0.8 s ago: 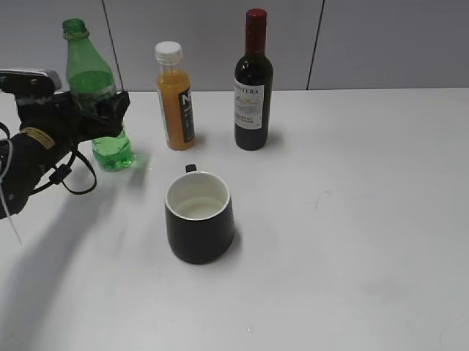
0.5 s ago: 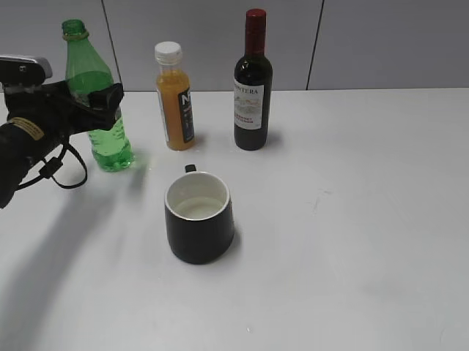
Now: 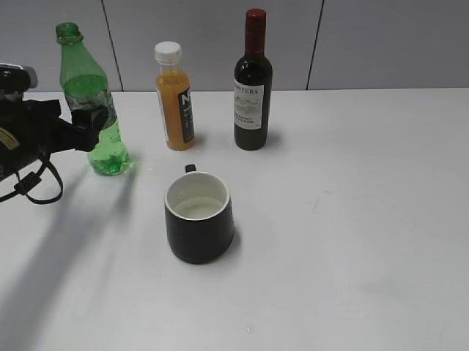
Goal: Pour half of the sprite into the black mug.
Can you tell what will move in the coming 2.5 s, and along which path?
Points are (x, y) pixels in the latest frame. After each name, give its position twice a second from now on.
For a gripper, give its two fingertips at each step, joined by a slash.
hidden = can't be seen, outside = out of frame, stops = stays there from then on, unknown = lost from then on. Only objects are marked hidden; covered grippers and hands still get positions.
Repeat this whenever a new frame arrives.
robot's left gripper: (59, 104)/(102, 113) (24, 132)/(71, 141) outside/(2, 179) outside outside outside

